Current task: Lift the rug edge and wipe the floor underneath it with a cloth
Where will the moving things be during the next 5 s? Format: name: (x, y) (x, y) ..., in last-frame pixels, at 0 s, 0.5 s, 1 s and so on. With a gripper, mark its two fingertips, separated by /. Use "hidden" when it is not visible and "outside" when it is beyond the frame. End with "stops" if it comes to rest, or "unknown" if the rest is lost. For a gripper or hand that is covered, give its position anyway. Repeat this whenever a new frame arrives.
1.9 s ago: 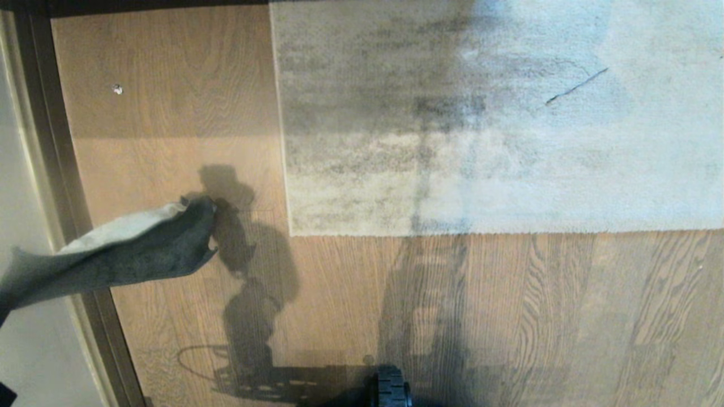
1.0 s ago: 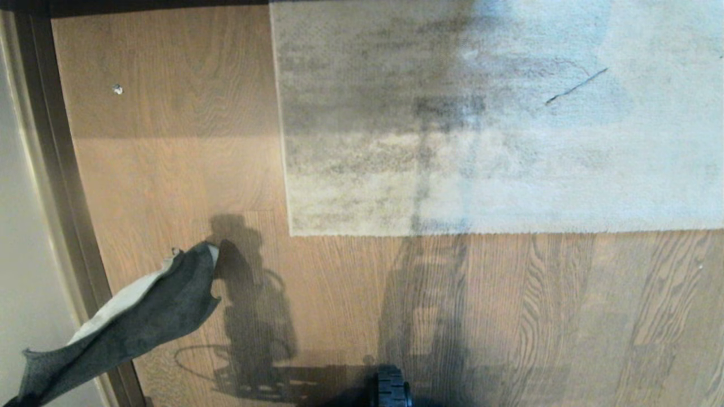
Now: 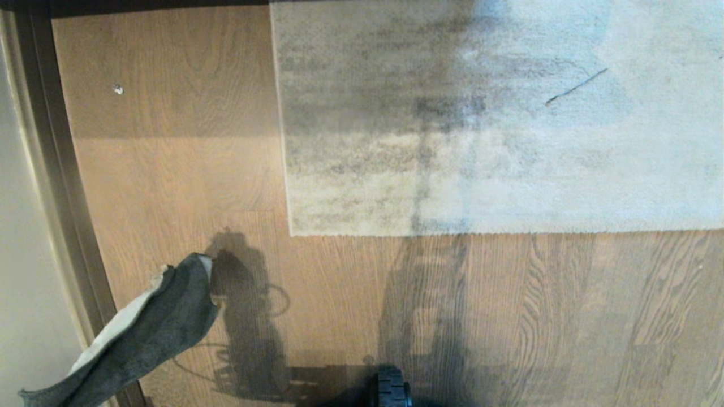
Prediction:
grey cloth: (134, 335) (138, 338) (143, 342) (146, 345) (139, 339) (145, 344) (139, 339) stops
robot's right gripper: outside outside outside outside outside outside outside outside outside (595, 383)/(596, 382) (533, 330)/(533, 329)

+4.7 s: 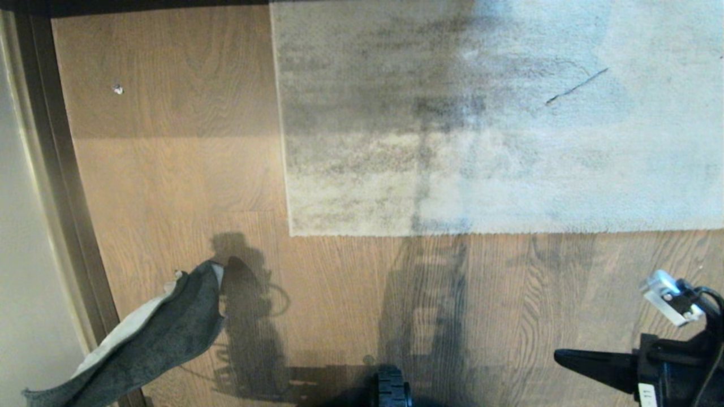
robot's right gripper: (559, 352)/(560, 352) (512, 318)/(513, 317) (473, 306)/(474, 306) (466, 307)/(467, 307) (462, 315)/(484, 319) (446, 308)/(480, 315) (437, 289)/(476, 303) (418, 254)/(456, 271) (404, 235)/(441, 252) (395, 228)/(432, 245) (378, 226)/(415, 242)

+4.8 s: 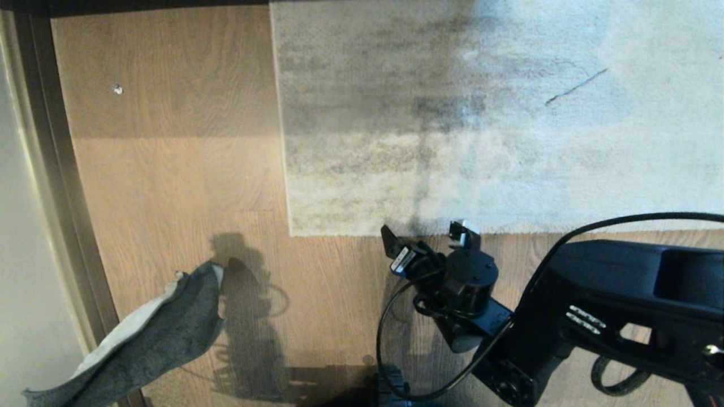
robot's right gripper: (387, 228)/(424, 244) (366, 226)/(404, 240) (362, 237)/(401, 247) (361, 234)/(401, 244) (370, 216)/(409, 228) (373, 197)/(414, 211) (356, 193)/(402, 204) (347, 190)/(397, 200) (354, 181)/(401, 196) (359, 172)/(405, 188) (354, 152)/(401, 171)

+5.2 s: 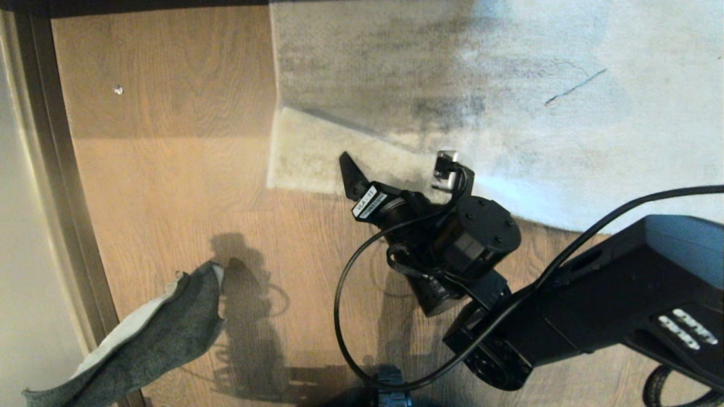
robot's right gripper: (347, 151)/(396, 170) (347, 158)/(392, 178) (350, 174)/(389, 196) (354, 183)/(385, 208) (351, 172)/(378, 201) (331, 176)/(360, 203) (326, 193)/(356, 218) (337, 210)/(353, 222) (345, 215)/(347, 217) (350, 212)/(352, 214) (366, 183)/(368, 186)

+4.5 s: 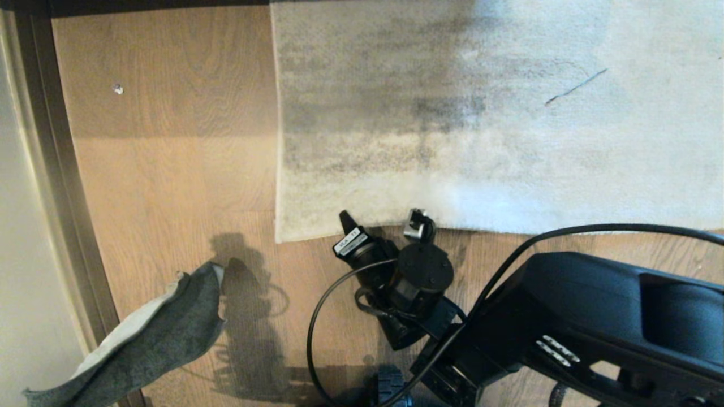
beige and grey rug: (500, 116) (503, 113) (508, 111) (516, 109) (524, 106) (531, 103) stops
robot's right gripper: (351, 211)/(353, 213) (368, 181)/(370, 184) (392, 165)/(393, 168) (416, 150)/(417, 154) (435, 122)/(435, 127) (458, 85)/(458, 91) (476, 56)/(474, 63) (478, 52)/(476, 59) (473, 53)/(472, 60) (471, 56)/(469, 63) (465, 63)/(463, 69)

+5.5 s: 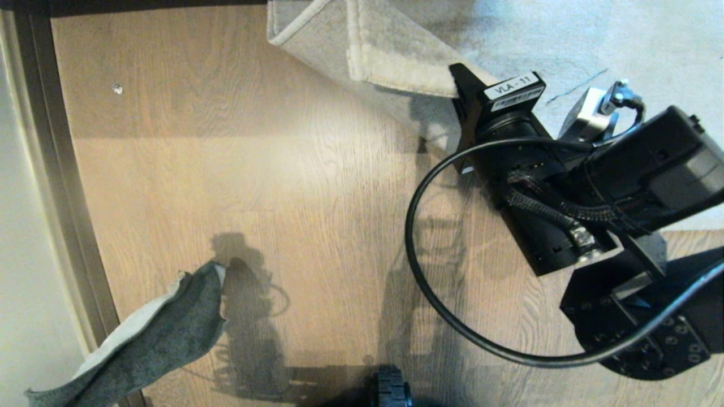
grey cloth: (140, 340) (140, 340) (140, 340) (140, 340) (142, 341) (152, 343) (147, 342) (139, 323) (164, 286) (202, 285) (252, 231)
robot's left gripper: outside outside outside outside outside outside outside outside (88, 369)/(90, 371) (141, 336)/(143, 337) (224, 266)/(225, 268)
robot's right gripper: (465, 63)/(463, 70) (464, 65)/(463, 71) (460, 70)/(458, 76) (459, 72)/(458, 78) (458, 73)/(457, 79) (457, 73)/(456, 79) (455, 74)/(454, 80) (456, 69)/(455, 75) (452, 62)/(450, 68) (442, 68)/(441, 74) (438, 74)/(437, 80)

